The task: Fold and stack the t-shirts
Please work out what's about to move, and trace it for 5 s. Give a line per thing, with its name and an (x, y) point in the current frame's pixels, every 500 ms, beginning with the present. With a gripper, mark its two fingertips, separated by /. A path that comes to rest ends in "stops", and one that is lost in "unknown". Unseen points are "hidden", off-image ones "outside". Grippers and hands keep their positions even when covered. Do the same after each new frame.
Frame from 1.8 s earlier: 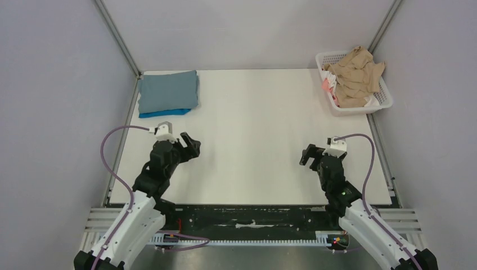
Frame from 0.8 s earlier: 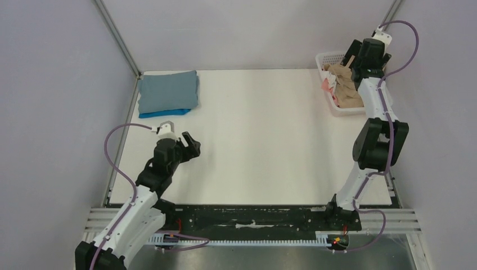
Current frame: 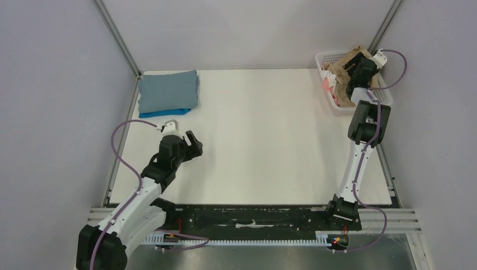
tan t-shirt: (356, 77) (354, 73) (348, 52) (288, 65) (252, 101) (259, 130) (261, 139) stops
robot's left gripper: (185, 149)/(201, 144) (185, 149)/(201, 144) (182, 144)/(198, 139) (186, 147)/(201, 142) (184, 152)/(199, 144) (202, 162)/(214, 155) (214, 169)/(224, 164) (223, 163)/(229, 159) (226, 164)/(232, 160) (231, 157)/(231, 157) (228, 155)/(228, 155)
robot's right gripper: (351, 61)/(363, 70) (360, 60)/(360, 60) (377, 1)/(378, 1) outside (272, 89)/(272, 89) (294, 124)/(315, 124) (305, 141)/(326, 144) (305, 140)/(326, 143) (305, 140)/(326, 144) (303, 143)/(324, 146) (287, 165)/(306, 163)

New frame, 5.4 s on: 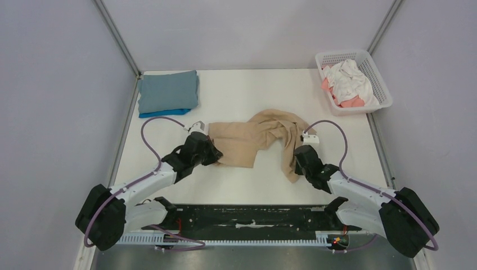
tan t-shirt: (261, 139) (246, 128) (241, 106) (239, 86) (243, 78) (249, 112) (247, 121) stops
robot's left gripper: (222, 154)/(222, 154) (203, 99)/(203, 99) (135, 53)/(135, 53) (171, 27)/(171, 27) (159, 30)/(159, 30) (183, 156)/(183, 156) stops
robot's right gripper: (298, 164)/(300, 164) (311, 105)/(311, 105) (354, 67)/(355, 67) (324, 54)/(325, 54) (334, 47)/(336, 47) (316, 140)/(333, 143) (300, 162)/(318, 163) (306, 164)/(306, 164) (317, 143)/(318, 143) (312, 148)/(333, 153) (295, 162)/(312, 162)

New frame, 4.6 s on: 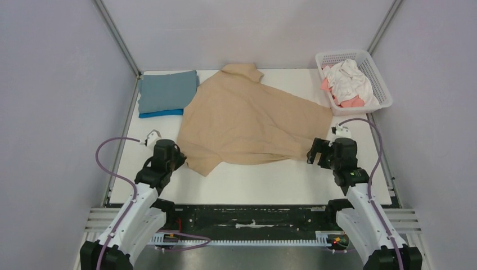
tan t-shirt: (247, 121) (247, 121) (246, 120) (246, 120) (246, 120) (246, 120) (247, 121) (250, 128) (251, 132) (252, 132) (254, 124)
robot's left gripper: (182, 154)/(182, 154) (183, 154)/(183, 154) (184, 156)/(184, 156) (186, 154)/(186, 154) (186, 154)/(186, 154) (186, 153)/(186, 153) (187, 155)/(187, 155) (192, 168)/(192, 168) (191, 172)/(191, 172) (200, 157)/(200, 157) (205, 129)/(205, 129)
robot's right gripper: (307, 154)/(327, 157) (294, 155)/(311, 157) (290, 104)/(307, 107) (308, 148)/(325, 154) (303, 141)/(315, 146) (307, 142)/(310, 144) (315, 148)/(315, 148) (321, 172)/(321, 172) (319, 189)/(319, 189) (319, 170)/(320, 170) (323, 153)/(323, 153)

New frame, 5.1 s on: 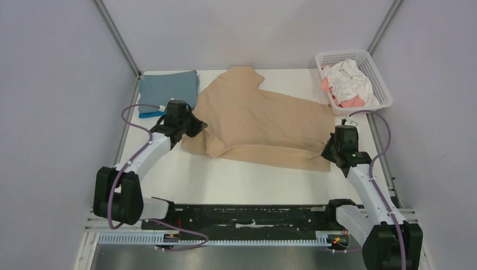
tan t-shirt: (254, 122) (255, 120) (255, 120) (255, 120) (254, 122) (250, 135) (249, 141) stops
robot's left gripper: (206, 125)/(206, 125) (209, 112)/(209, 112) (213, 110)/(225, 101) (197, 120)/(211, 111) (204, 128)/(216, 119) (192, 164)/(204, 153) (190, 169)/(200, 158) stops
robot's right gripper: (325, 152)/(325, 152) (329, 152)/(330, 152) (325, 144)/(334, 148) (307, 139)/(327, 144) (286, 151)/(305, 152) (289, 164)/(307, 164) (289, 170)/(306, 170) (244, 188)/(247, 164) (222, 182)/(215, 166) (216, 179)/(211, 169) (211, 170)/(211, 170)

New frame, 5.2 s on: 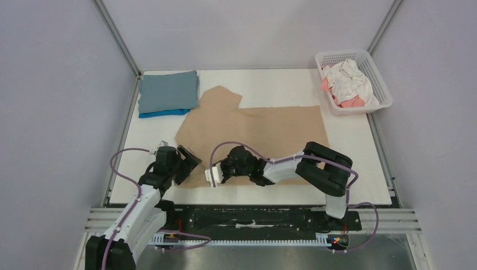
tan t-shirt: (249, 142) (249, 142) (249, 142) (249, 144) (248, 148) (246, 155) (247, 157) stops
robot's left gripper: (188, 173)/(200, 161) (187, 174)/(199, 161) (187, 174)/(199, 162) (207, 156)/(220, 147) (211, 169)/(224, 160) (208, 174)/(221, 166) (205, 165)/(219, 156) (213, 91)/(227, 83) (215, 91)/(227, 83) (220, 99)/(227, 94) (222, 102)/(222, 102)
robot's right gripper: (212, 165)/(211, 165) (228, 148)/(230, 146) (249, 142)/(268, 134) (274, 160)/(294, 157) (276, 170)/(295, 168) (273, 176)/(290, 176) (285, 171)/(306, 173) (294, 148)/(317, 151) stops

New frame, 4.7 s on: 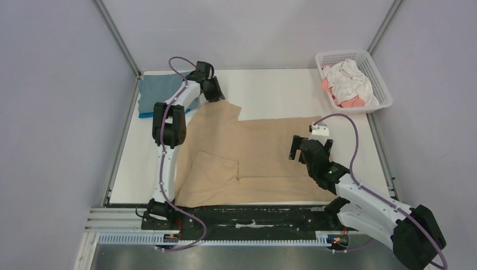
tan t-shirt: (247, 157) (250, 158) (251, 159) (252, 159) (252, 159) (252, 160) (253, 161) (254, 164) (255, 169) (255, 175) (255, 175)
robot's left gripper: (221, 101)/(225, 99) (222, 103)/(222, 103) (220, 112)/(220, 112) (220, 113)/(220, 113) (220, 115)/(220, 115) (220, 117)/(220, 117) (219, 117)/(219, 117) (217, 119)/(217, 119) (209, 137)/(209, 137) (201, 157)/(201, 157) (199, 179)/(211, 172)
robot's right gripper: (294, 147)/(316, 150) (299, 146)/(321, 149) (310, 130)/(332, 136) (310, 111)/(330, 115) (308, 114)/(324, 117) (310, 115)/(322, 118) (317, 122)/(318, 122) (320, 125)/(320, 125) (321, 137)/(321, 137) (326, 149)/(326, 149) (315, 164)/(332, 169)

